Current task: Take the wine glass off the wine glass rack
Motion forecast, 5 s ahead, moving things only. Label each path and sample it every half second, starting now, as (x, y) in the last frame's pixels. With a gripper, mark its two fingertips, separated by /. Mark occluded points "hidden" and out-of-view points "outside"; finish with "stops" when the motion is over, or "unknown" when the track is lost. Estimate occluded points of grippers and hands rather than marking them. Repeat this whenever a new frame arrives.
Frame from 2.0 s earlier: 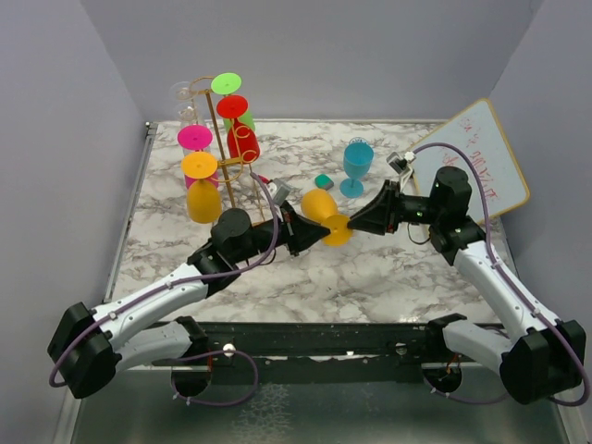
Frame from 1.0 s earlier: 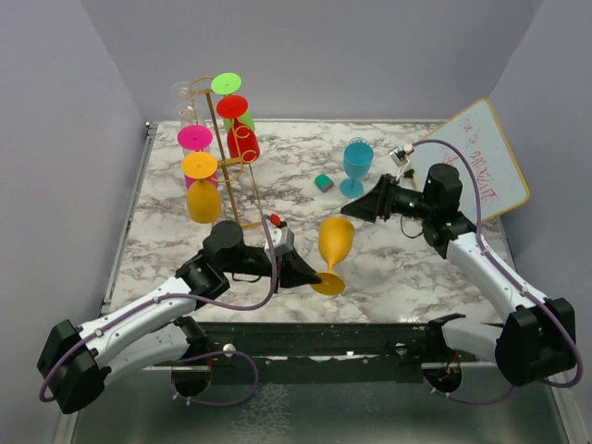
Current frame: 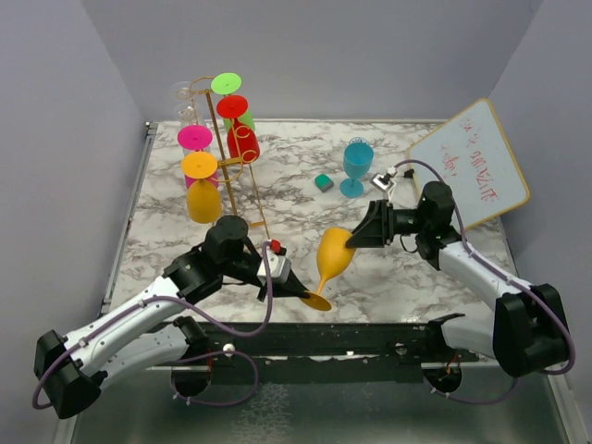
orange wine glass: (332, 261) (336, 263) (334, 260) (334, 257) (334, 256) (334, 254) (345, 241) (364, 219) (382, 204) (392, 191) (389, 183)
robot's left gripper: (311, 297)/(311, 297) (308, 298)/(308, 298) (305, 293)/(305, 293) (303, 290)/(303, 291) (300, 287)/(300, 287) (298, 277)/(295, 293) (302, 262)/(299, 301) (302, 249)/(311, 286) (297, 245)/(313, 276) (292, 249)/(307, 280) (285, 249)/(300, 282)
robot's right gripper: (346, 244)/(344, 242) (349, 247)/(347, 245) (348, 246)/(345, 242) (346, 240)/(344, 239) (344, 240)/(344, 240) (344, 241)/(344, 241) (341, 232)/(341, 232) (365, 208)/(365, 208) (386, 188)/(386, 188) (386, 180)/(386, 180) (383, 171)/(383, 171)

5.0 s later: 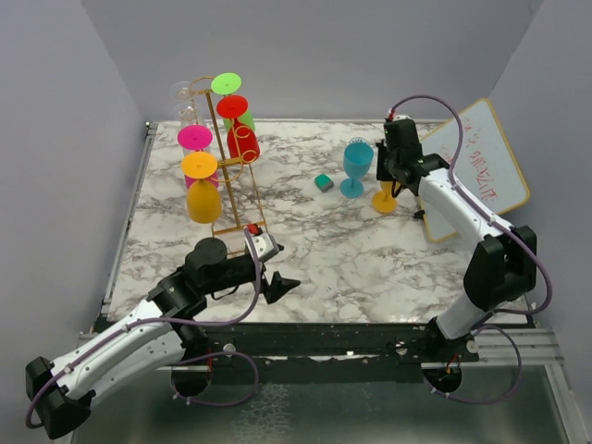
robot's left gripper: (285, 249)/(300, 282) (282, 248)/(299, 279) (281, 250)/(298, 280) (280, 248)/(300, 274) (286, 248)/(303, 278) (278, 241)/(298, 270) (277, 242)/(297, 269) (274, 242)/(295, 268) stops
robot's right gripper: (383, 171)/(383, 171) (379, 165)/(381, 165) (375, 169)/(386, 168) (376, 155)/(391, 154) (350, 161)/(366, 161) (312, 161)/(320, 161) (288, 130)/(293, 131) (257, 113)/(263, 115) (245, 110)/(251, 113) (241, 104)/(247, 108) (240, 102)/(246, 106)

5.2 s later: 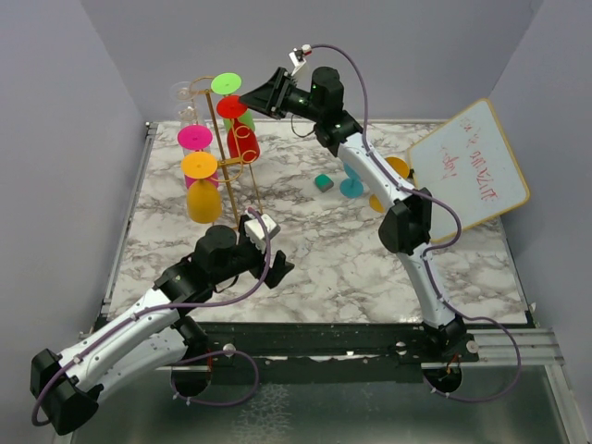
red wine glass: (240, 135) (233, 130) (236, 124) (242, 118) (246, 117) (258, 122) (279, 130) (299, 139) (325, 170) (324, 210) (315, 224)
robot's left gripper: (271, 240)/(294, 265) (271, 240)/(293, 265) (271, 240)/(293, 264) (271, 240)/(293, 265) (272, 241)/(294, 266) (272, 241)/(294, 266) (272, 242)/(294, 266) (276, 241)/(297, 266) (286, 233)/(304, 260) (294, 231)/(309, 253) (303, 235)/(314, 248)
robot's right gripper: (238, 101)/(243, 105) (240, 105)/(243, 107) (242, 102)/(243, 103) (245, 96)/(245, 96) (251, 97)/(251, 98) (254, 98)/(255, 98) (269, 104)/(269, 105) (293, 124)/(294, 124) (330, 165)/(330, 165) (327, 212)/(327, 212) (322, 228)/(322, 228)

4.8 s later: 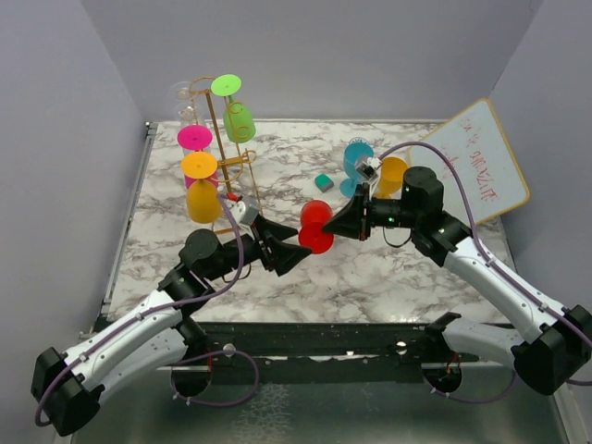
red wine glass: (316, 223) (314, 224) (311, 224) (307, 225) (306, 226) (309, 231) (324, 250) (333, 264) (334, 262) stops
robot's left gripper: (299, 231)/(312, 249) (308, 237)/(312, 242) (309, 239)/(309, 239) (310, 242)/(310, 242) (312, 248)/(312, 248) (312, 249)/(312, 249) (314, 286)/(314, 286) (308, 303)/(308, 303) (310, 302)/(309, 302) (308, 301)/(308, 301) (309, 297)/(309, 297)
robot's right gripper: (323, 226)/(323, 226) (321, 228)/(322, 227) (321, 227)/(321, 227) (319, 228)/(324, 221) (327, 205)/(347, 198) (346, 204)/(372, 204) (346, 207)/(363, 205) (352, 223)/(349, 215) (341, 239)/(337, 234) stops

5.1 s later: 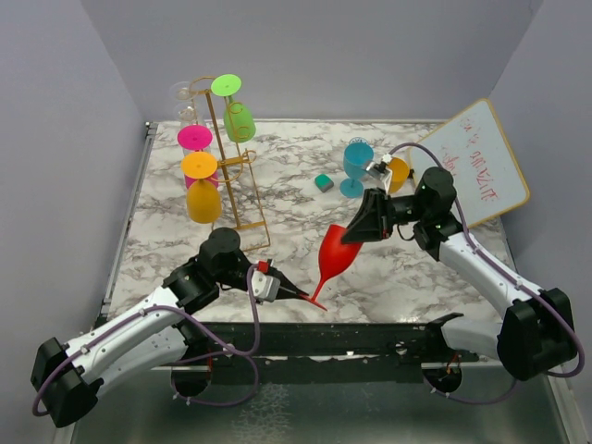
red wine glass: (335, 259) (334, 253) (337, 238) (349, 220) (347, 207) (345, 193) (345, 191) (345, 189) (343, 186) stops
robot's left gripper: (309, 297)/(309, 297) (312, 287)/(307, 305) (312, 265)/(309, 305) (309, 260)/(314, 293) (299, 256)/(307, 291) (288, 245)/(301, 280) (282, 239)/(298, 273) stops
robot's right gripper: (341, 240)/(340, 239) (339, 237)/(339, 237) (336, 224)/(336, 224) (353, 204)/(353, 204) (352, 187)/(353, 187) (336, 181)/(336, 181) (337, 173)/(337, 173) (333, 181)/(333, 181) (330, 180)/(333, 179) (325, 183)/(332, 180) (317, 176)/(329, 171)

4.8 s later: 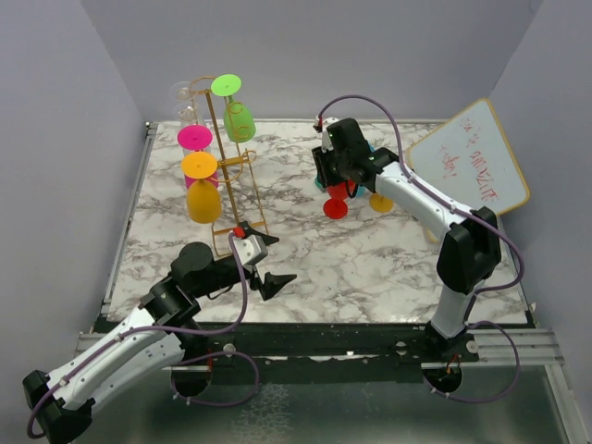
robot's left gripper: (281, 241)/(297, 275) (281, 241)/(297, 275) (281, 241)/(297, 276) (281, 242)/(297, 276) (283, 243)/(299, 276) (296, 224)/(313, 255) (317, 155)/(345, 180) (263, 123)/(306, 133) (183, 146)/(230, 141) (160, 159)/(206, 151) (151, 160)/(188, 150)
robot's right gripper: (319, 179)/(328, 176) (313, 174)/(330, 167) (287, 128)/(306, 123) (260, 109)/(277, 107) (242, 93)/(257, 93) (270, 103)/(289, 103) (357, 117)/(380, 120) (333, 164)/(350, 165) (331, 170)/(348, 170) (334, 173)/(350, 172) (336, 177)/(353, 176)

